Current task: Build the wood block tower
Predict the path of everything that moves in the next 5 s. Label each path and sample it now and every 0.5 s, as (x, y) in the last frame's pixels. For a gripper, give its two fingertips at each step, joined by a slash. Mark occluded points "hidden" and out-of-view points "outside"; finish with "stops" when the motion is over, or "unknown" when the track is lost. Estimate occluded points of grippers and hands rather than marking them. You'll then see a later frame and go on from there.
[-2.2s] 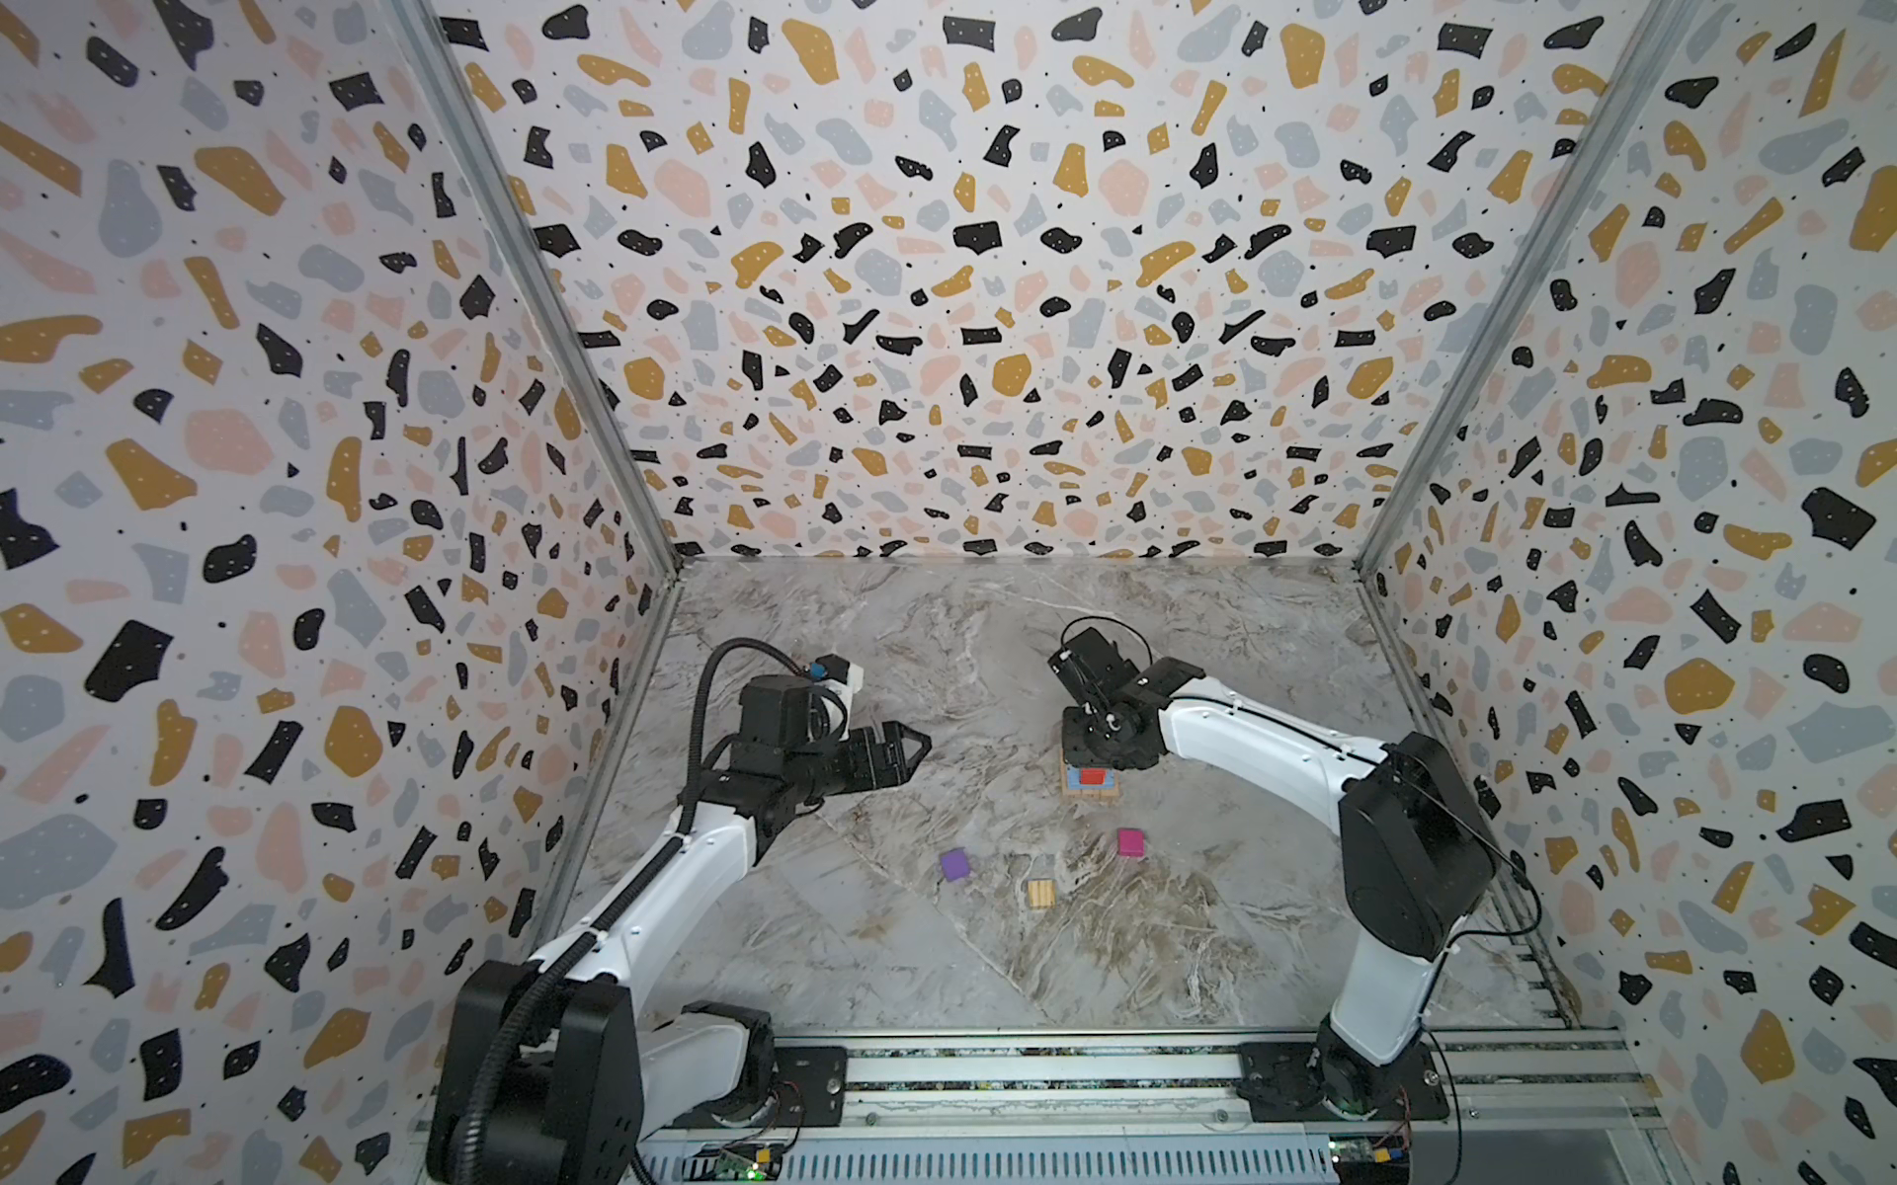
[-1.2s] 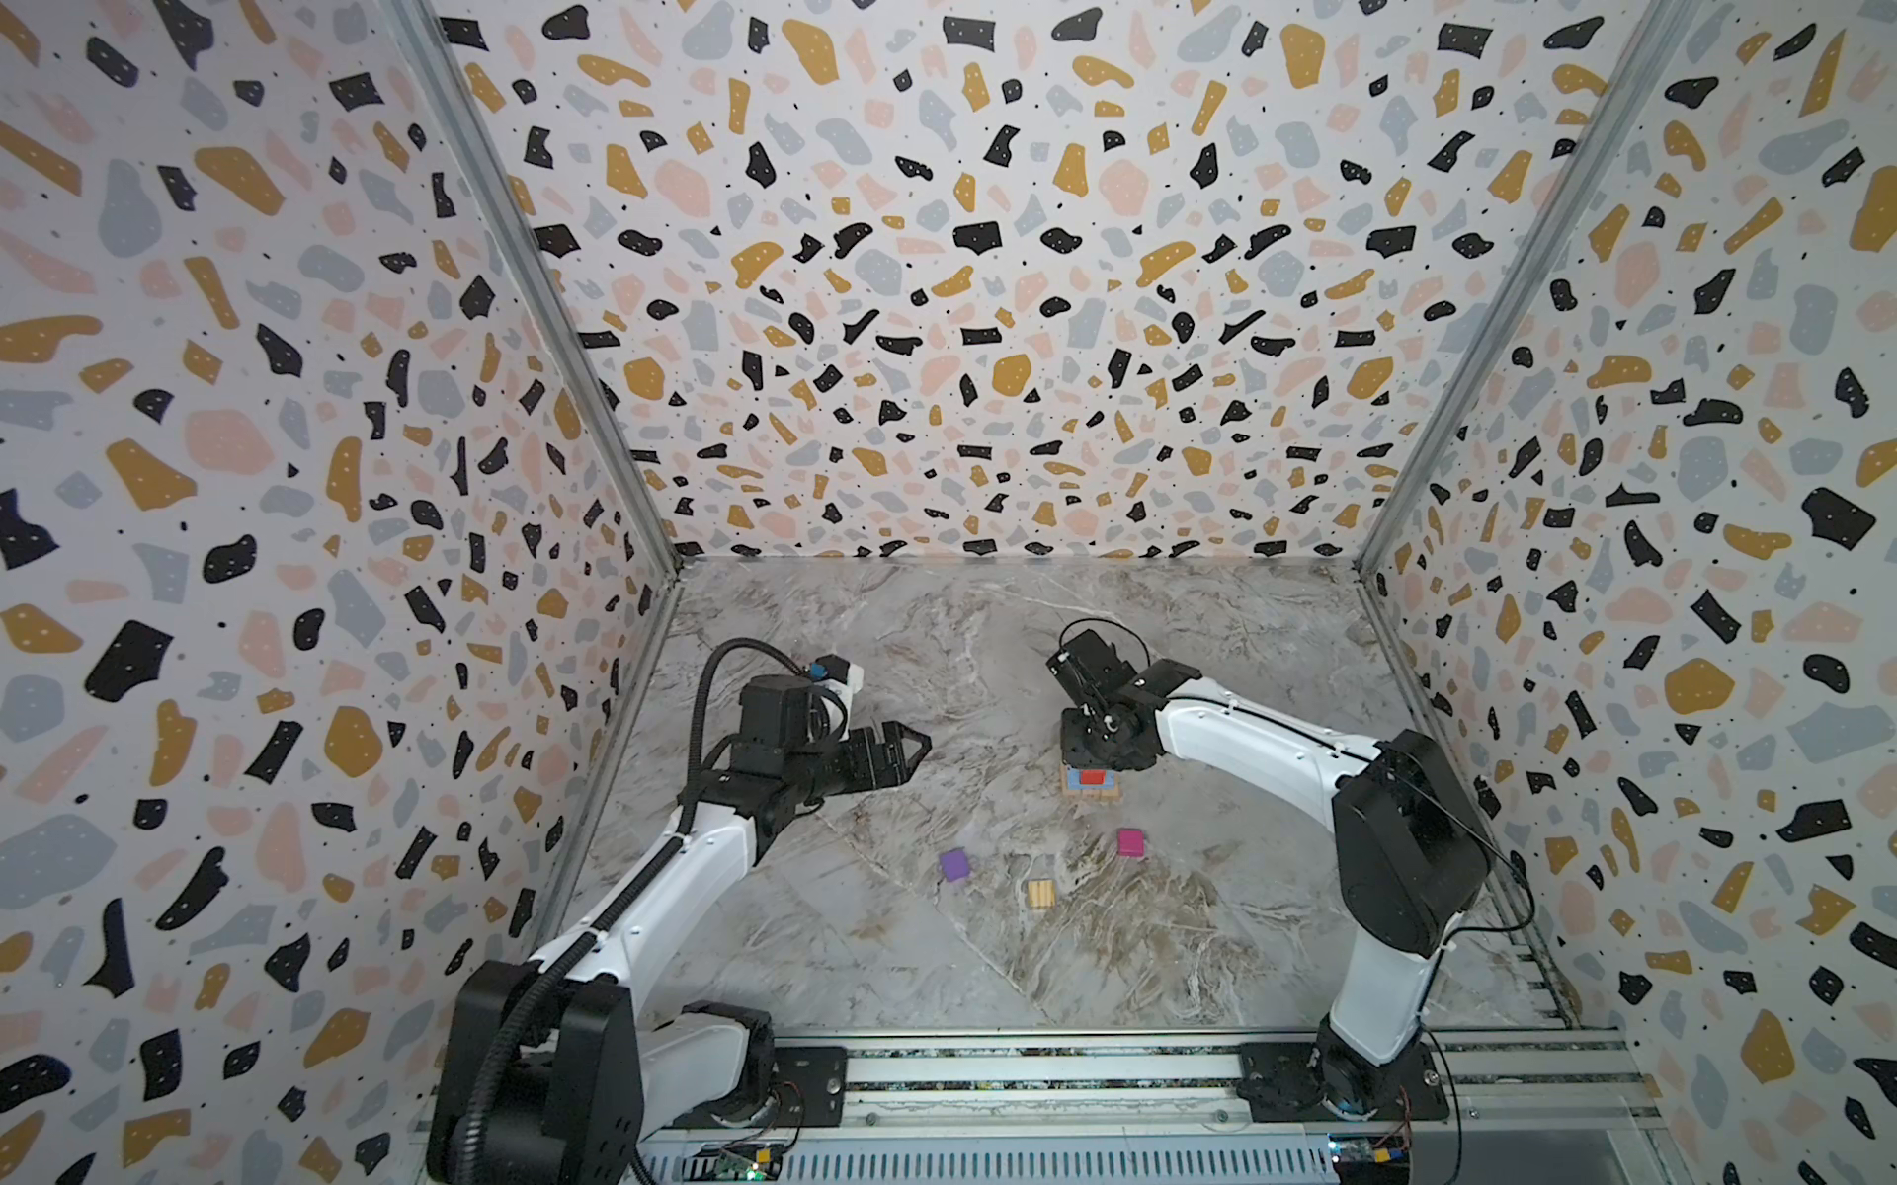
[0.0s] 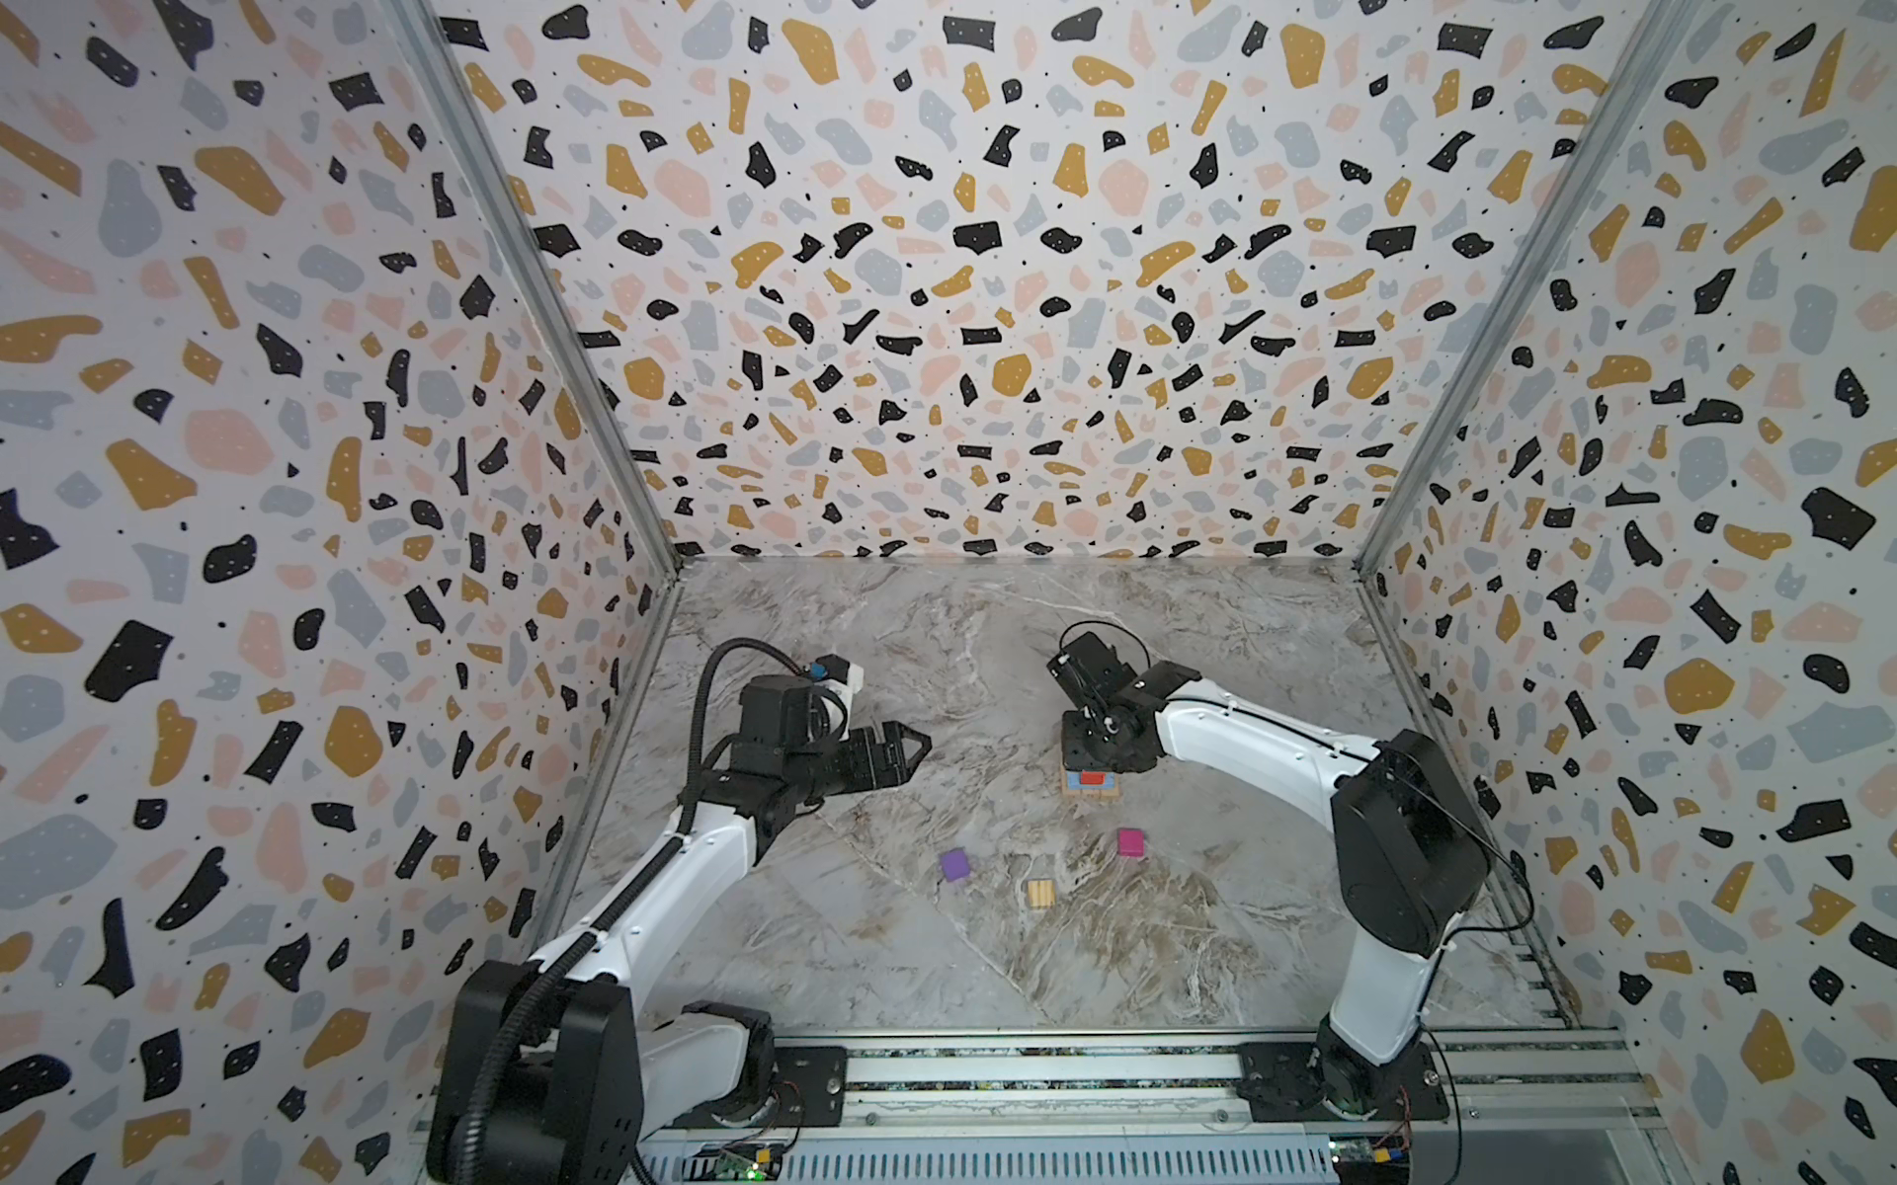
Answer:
right gripper: (1076, 752)/(1109, 752) (1068, 753)/(1121, 754) (1095, 770)/(1148, 772) (1125, 846)/(1170, 843) (1117, 852)/(1159, 847) (1116, 851)/(1151, 845) (1118, 847)/(1147, 841) (1117, 842)/(1146, 839) (1114, 830)/(1144, 827) (1113, 789)/(1143, 786) (1098, 761)/(1128, 760)

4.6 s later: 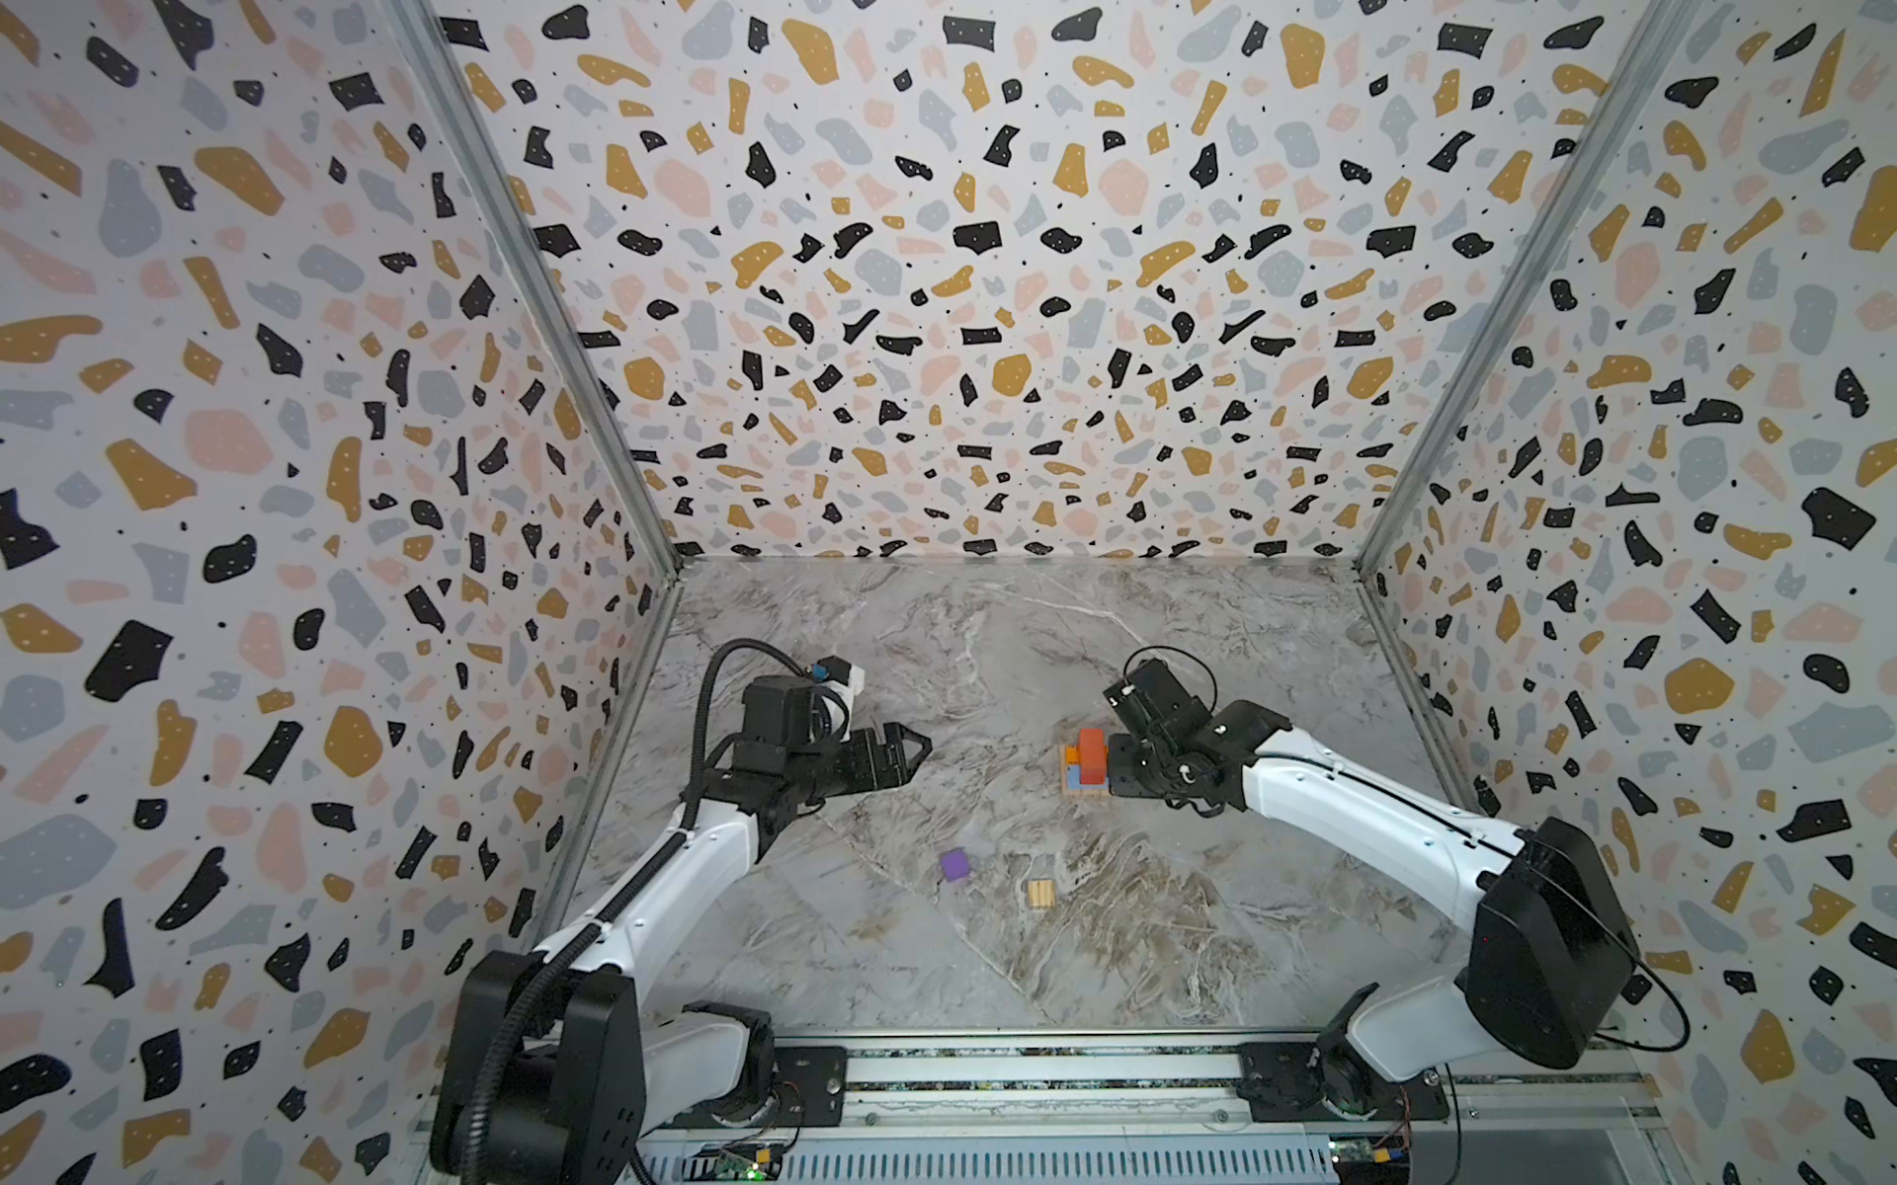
right gripper: (1111, 779)/(1141, 776) (1093, 755)/(1123, 754) (1082, 740)/(1111, 740) stops

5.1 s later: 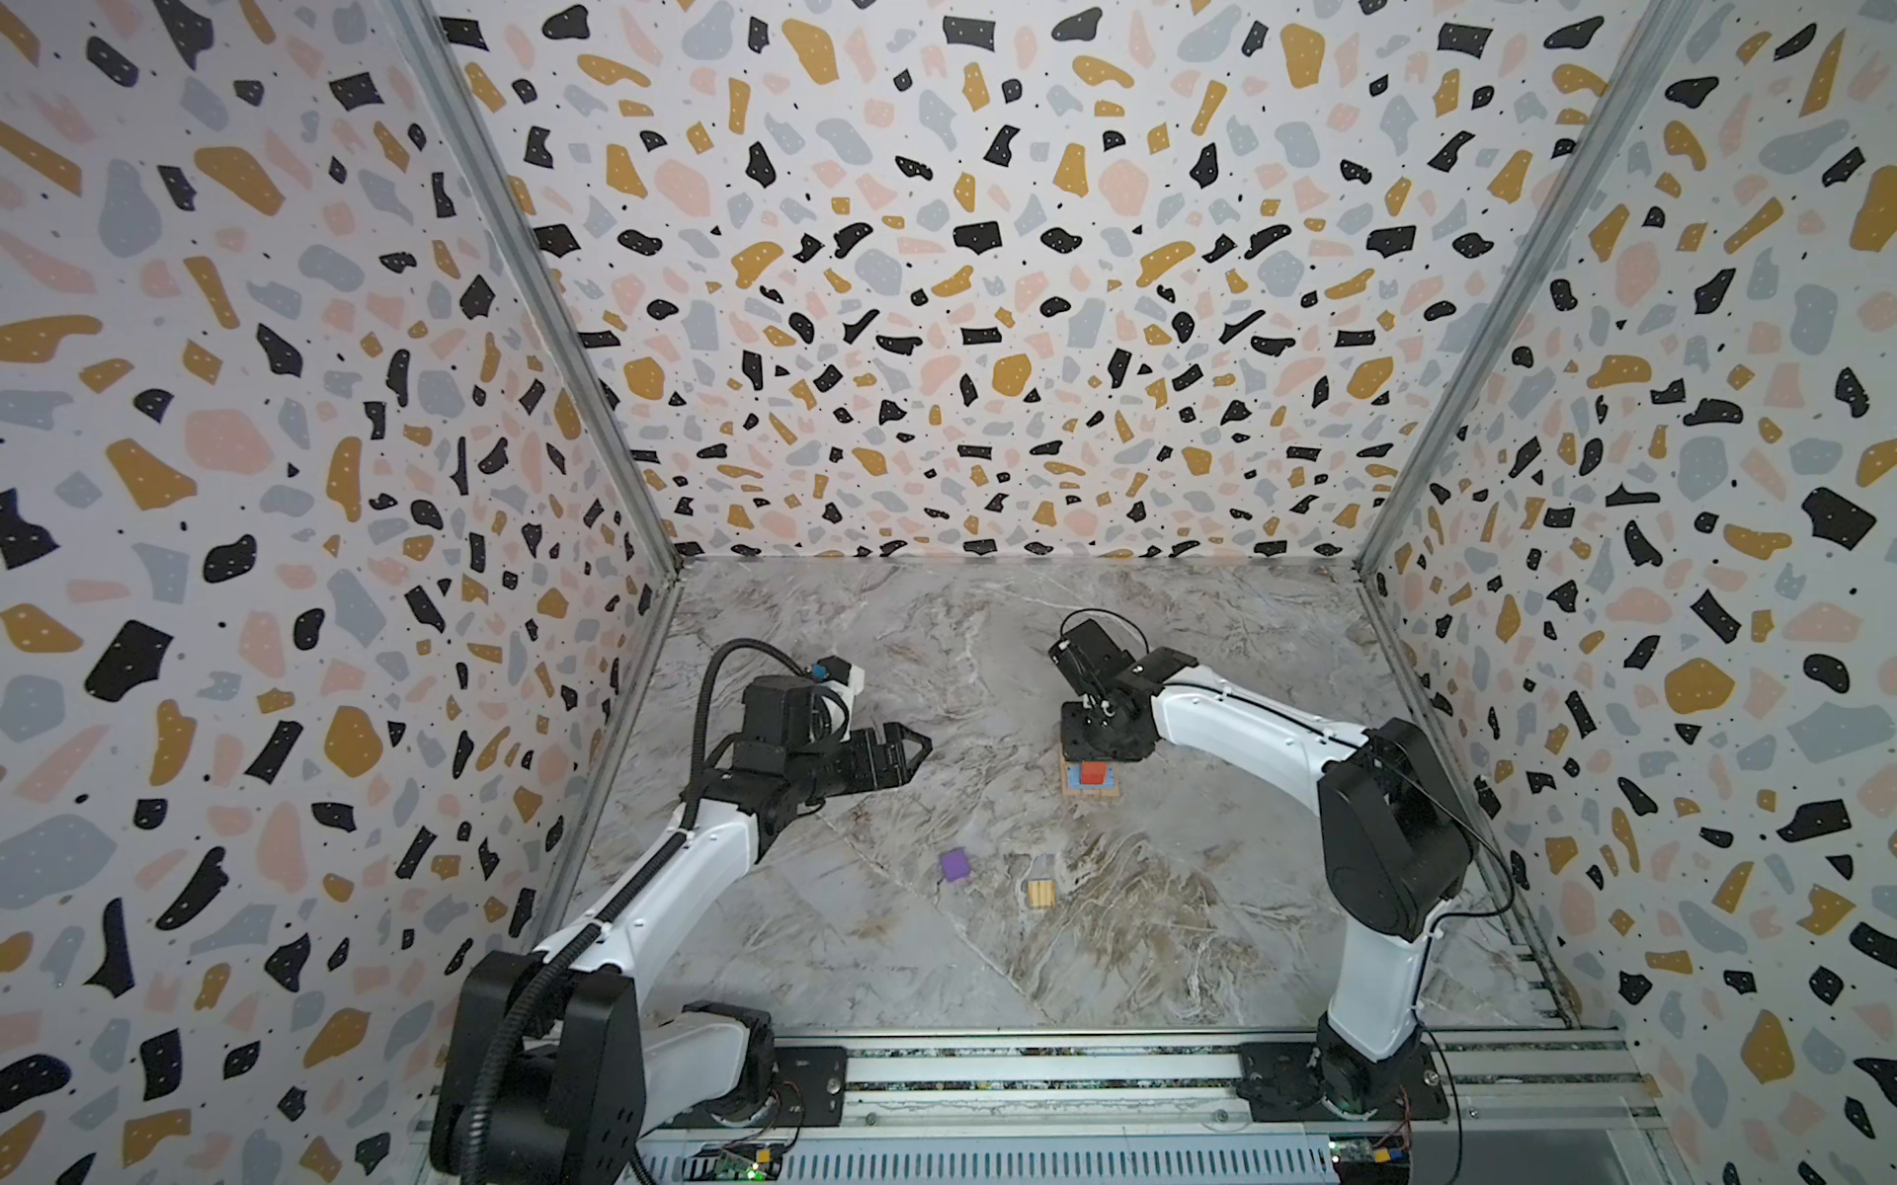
right gripper: (1076, 744)/(1106, 744) (1073, 738)/(1106, 738) (1073, 738)/(1106, 738) (1073, 738)/(1106, 738) (1070, 738)/(1111, 738) (1083, 727)/(1130, 730) (1095, 808)/(1140, 803) (1054, 882)/(1098, 874) (1030, 909)/(1073, 898) (1022, 908)/(1061, 897) (1020, 902)/(1054, 893)

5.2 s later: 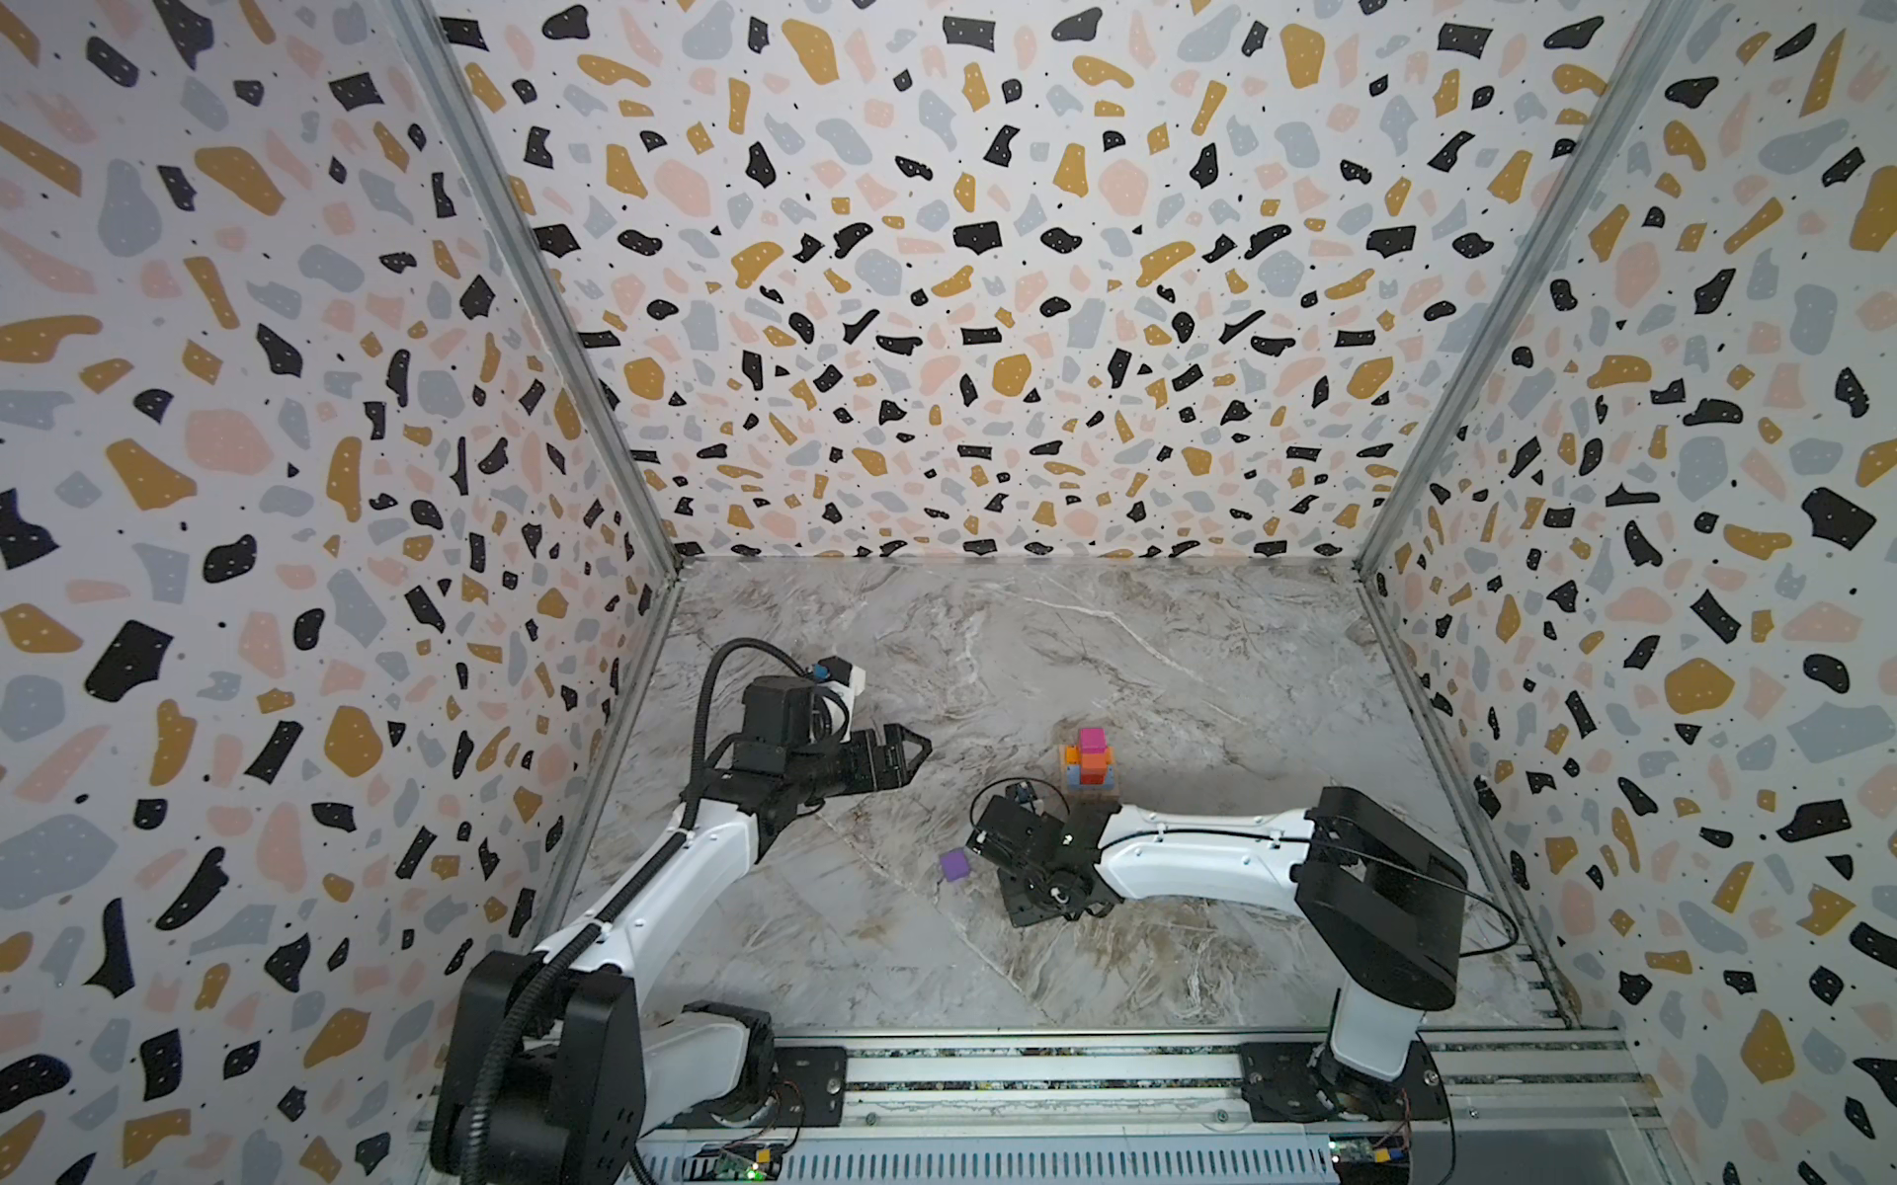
right gripper: (1020, 901)/(1052, 892) (1011, 886)/(1043, 880) (1020, 821)/(1049, 815) (1061, 758)/(1091, 755) (1077, 724)/(1107, 723) stops

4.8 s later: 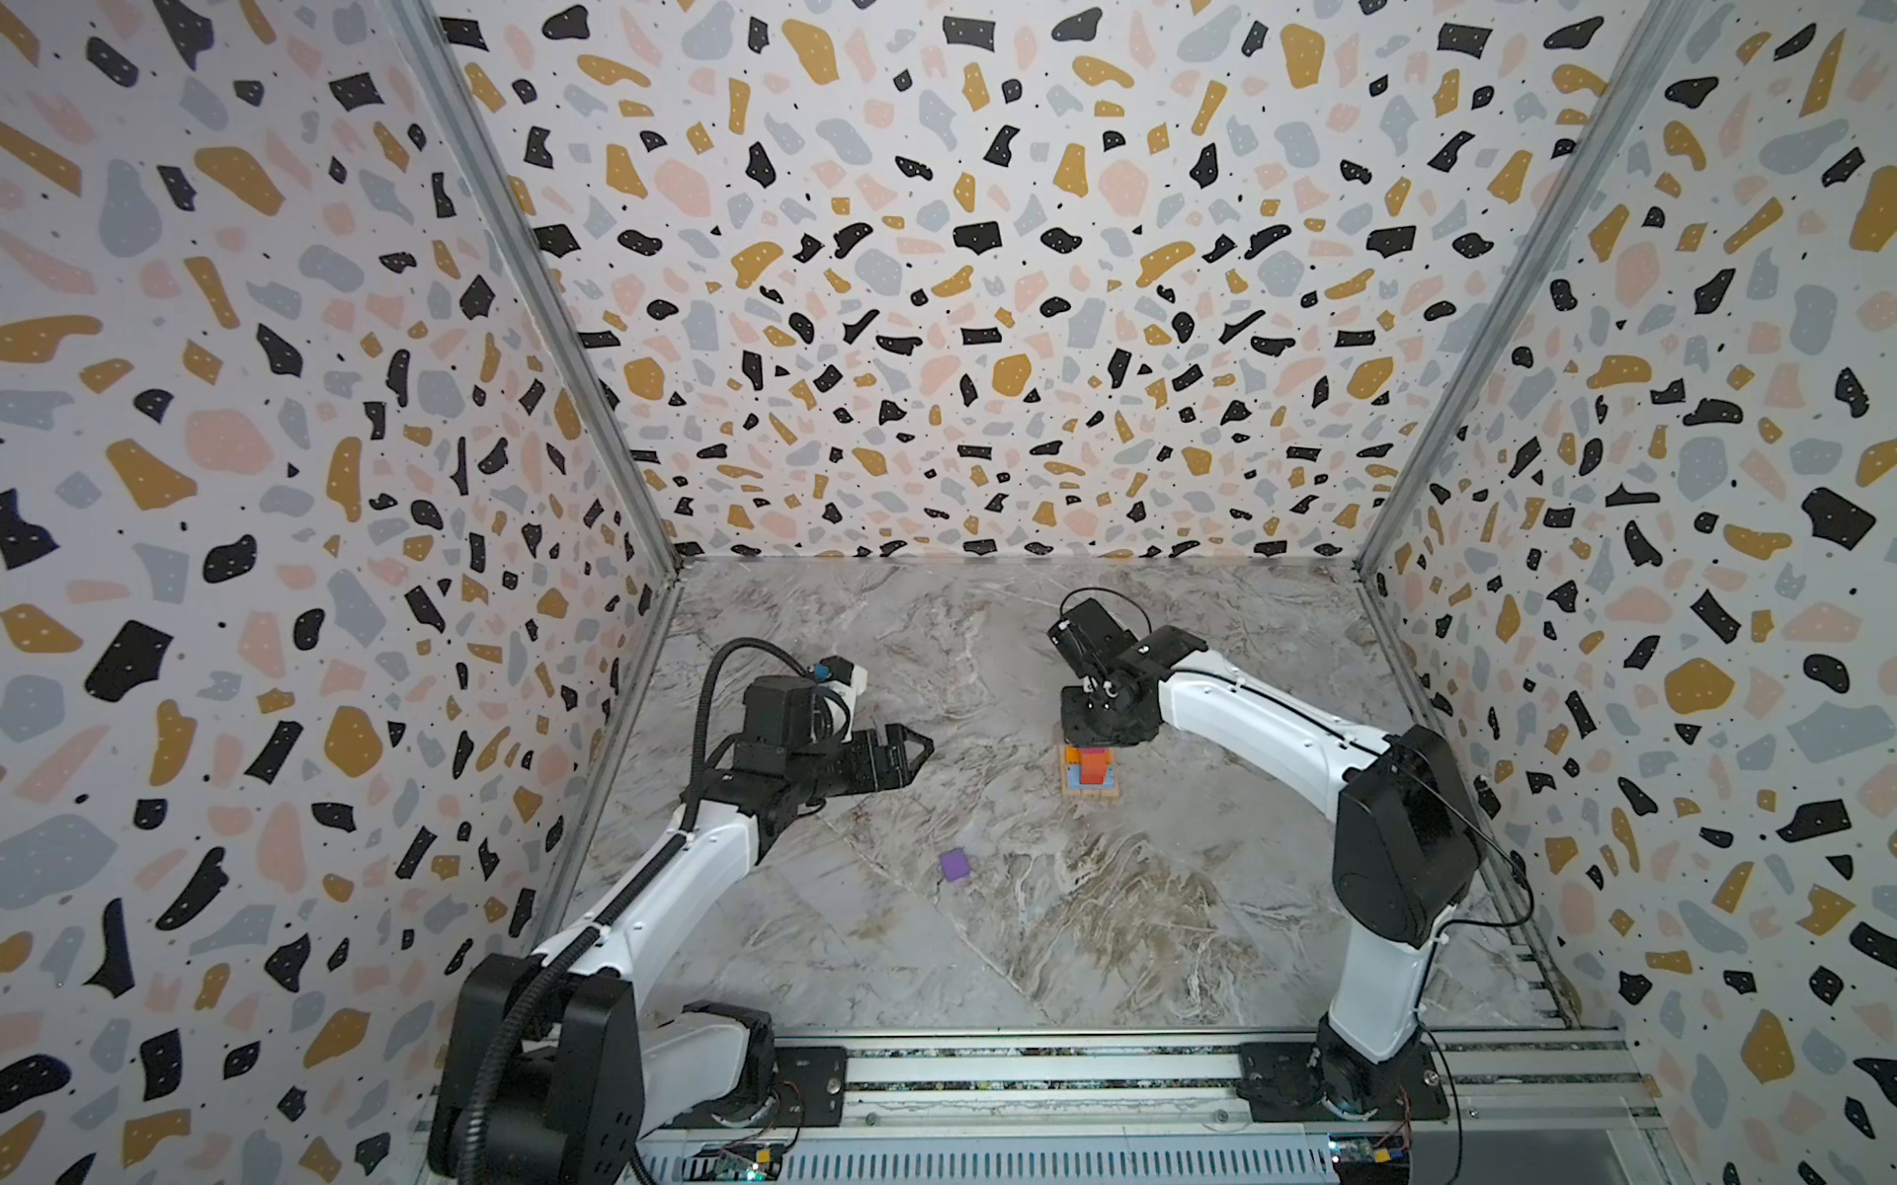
right gripper: (1076, 732)/(1106, 732) (1076, 732)/(1106, 732) (1076, 732)/(1106, 732) (1076, 733)/(1106, 733) (1076, 734)/(1106, 734) (1076, 735)/(1106, 735) (1076, 735)/(1106, 735) (1073, 735)/(1108, 735) (1075, 730)/(1117, 726) (1061, 749)/(1107, 741) (1005, 834)/(1046, 821)

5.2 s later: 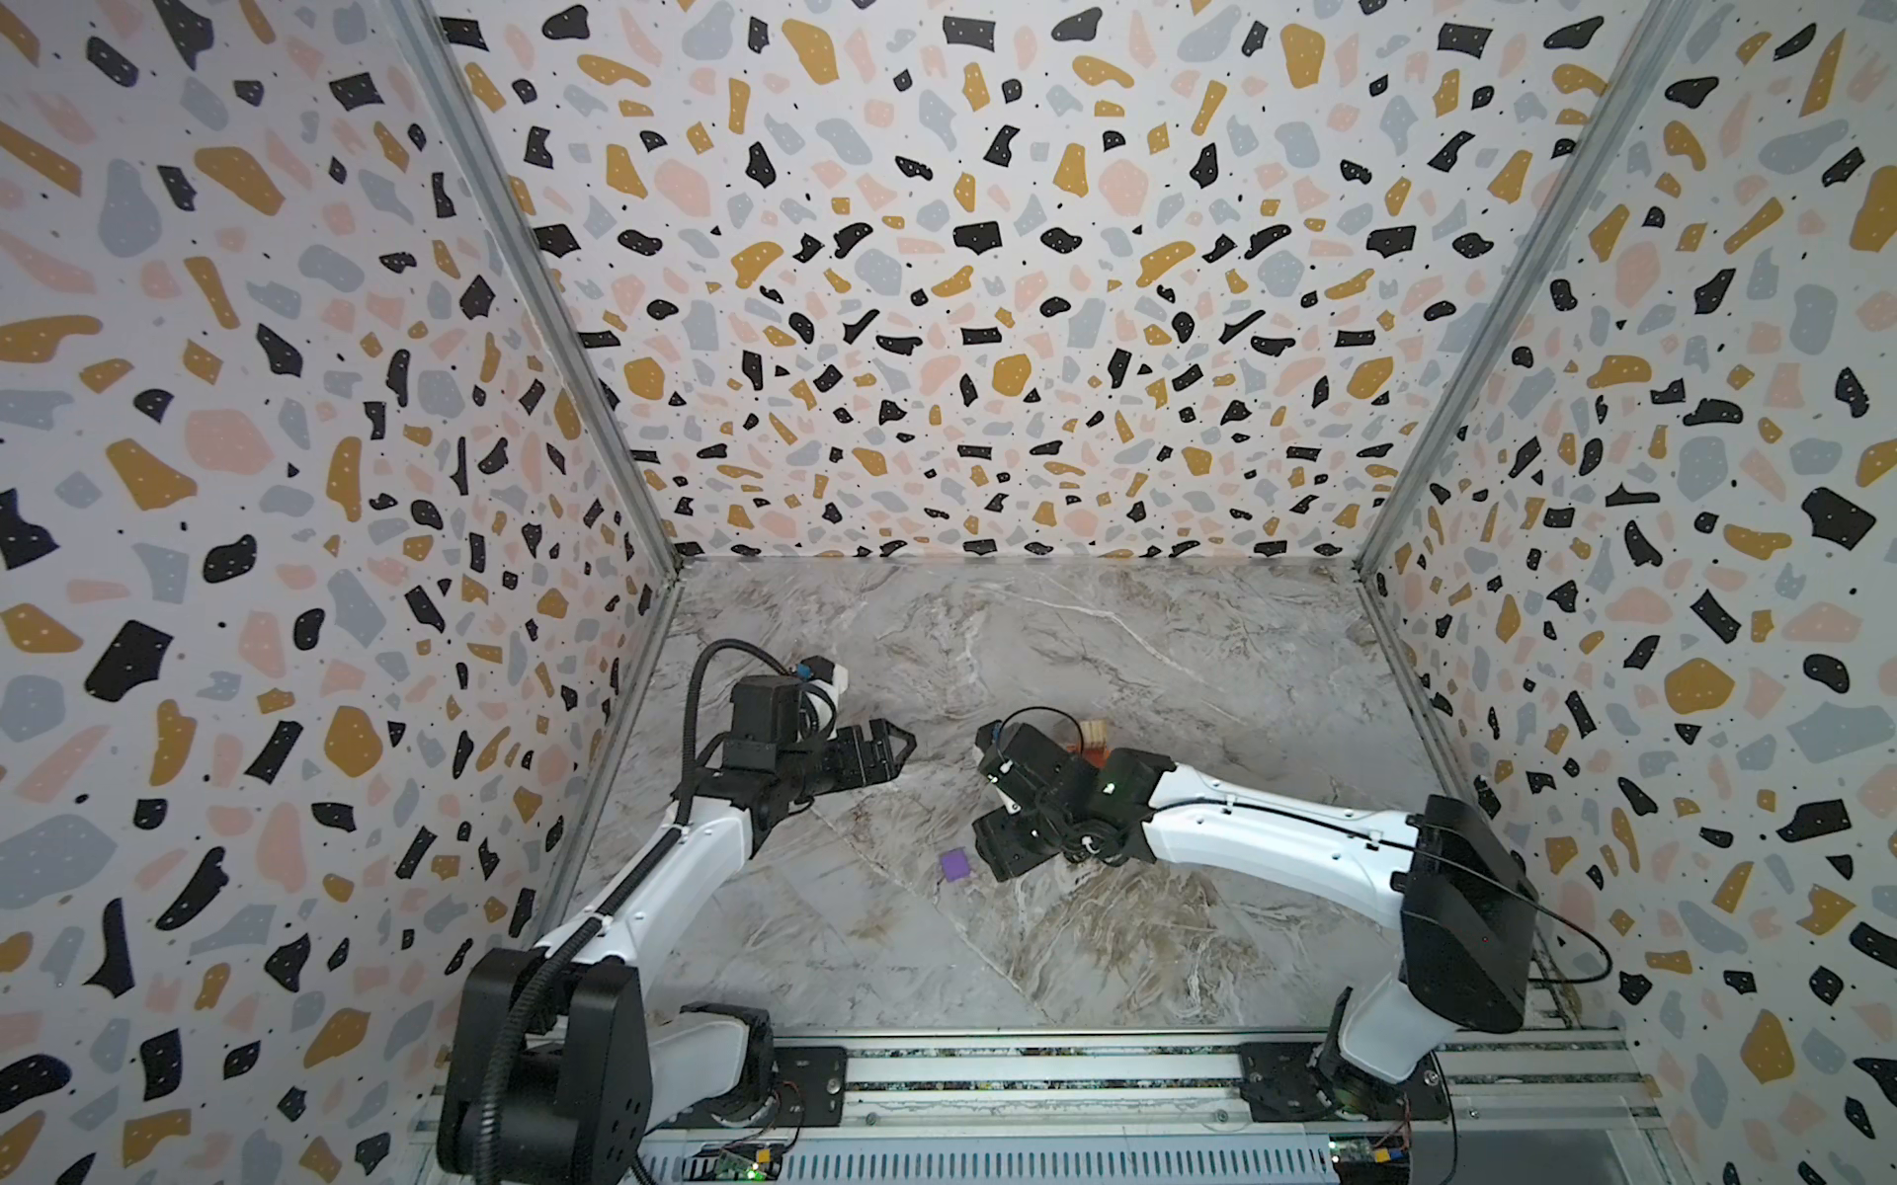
right gripper: (987, 862)/(1026, 847) (957, 886)/(996, 868) (942, 879)/(977, 863) (941, 876)/(971, 862) (943, 872)/(969, 860) (953, 847)/(979, 836) (1004, 775)/(1031, 766) (1053, 729)/(1083, 724) (1073, 715)/(1103, 715) stops

